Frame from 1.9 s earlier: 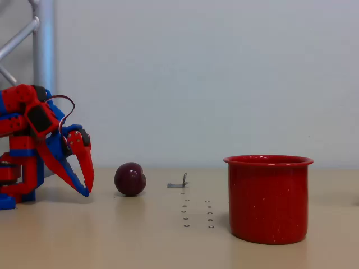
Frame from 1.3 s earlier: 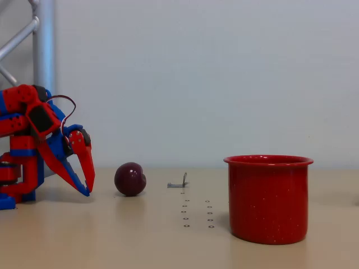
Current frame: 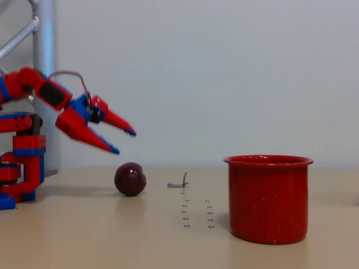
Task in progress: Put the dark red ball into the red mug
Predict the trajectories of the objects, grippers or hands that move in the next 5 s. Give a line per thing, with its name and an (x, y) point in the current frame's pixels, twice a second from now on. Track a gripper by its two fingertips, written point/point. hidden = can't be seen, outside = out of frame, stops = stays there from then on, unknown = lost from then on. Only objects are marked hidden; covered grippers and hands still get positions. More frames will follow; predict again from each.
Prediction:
dark red ball: (130, 179) (130, 179) (130, 179) (130, 179) (130, 179) (130, 179) (130, 179) (130, 180) (124, 180) (114, 181) (108, 181)
gripper: (121, 154)/(136, 138) (123, 146)/(135, 136) (132, 141)/(132, 139) (134, 152)/(131, 151) (114, 184)/(116, 178) (117, 186)/(118, 179) (132, 177)/(132, 171) (137, 182)/(136, 176) (140, 183)/(141, 178) (128, 186)/(132, 178) (115, 181)/(120, 174)

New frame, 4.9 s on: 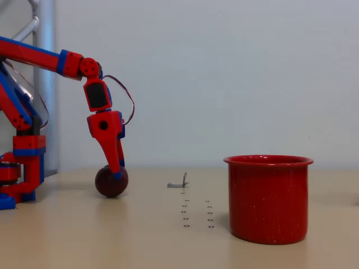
dark red ball: (112, 181) (95, 183) (95, 183) (98, 183) (105, 182) (117, 181) (128, 179) (118, 178) (101, 179) (86, 179) (70, 181)
gripper: (119, 178)/(124, 172) (103, 186)/(109, 179) (94, 188)/(102, 181) (92, 188)/(99, 182) (93, 188)/(99, 182) (94, 188)/(98, 183) (105, 182)/(109, 176) (128, 171)/(128, 165) (125, 175)/(125, 169) (101, 175)/(110, 169) (89, 167)/(102, 163)

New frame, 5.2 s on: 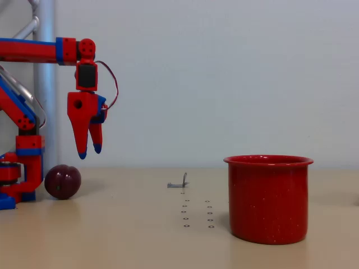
dark red ball: (63, 182) (58, 179) (62, 176) (70, 177) (67, 177) (62, 176) (62, 175) (66, 175) (73, 174) (71, 175) (68, 175)
gripper: (82, 158)/(96, 156) (72, 154)/(86, 149) (70, 155)/(82, 151) (69, 157)/(75, 152) (91, 158)/(88, 152) (75, 161)/(70, 157) (65, 165)/(57, 161) (61, 173)/(51, 169) (65, 182)/(56, 177) (69, 175)/(59, 171) (75, 175)/(65, 170)

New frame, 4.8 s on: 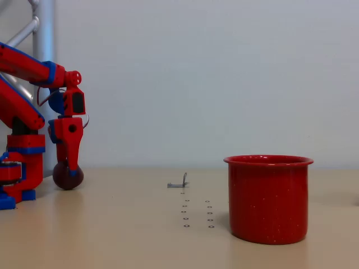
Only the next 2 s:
gripper: (70, 175)/(60, 171) (76, 177)/(66, 172) (71, 182)/(61, 178) (73, 183)/(64, 178) (77, 182)/(67, 177)

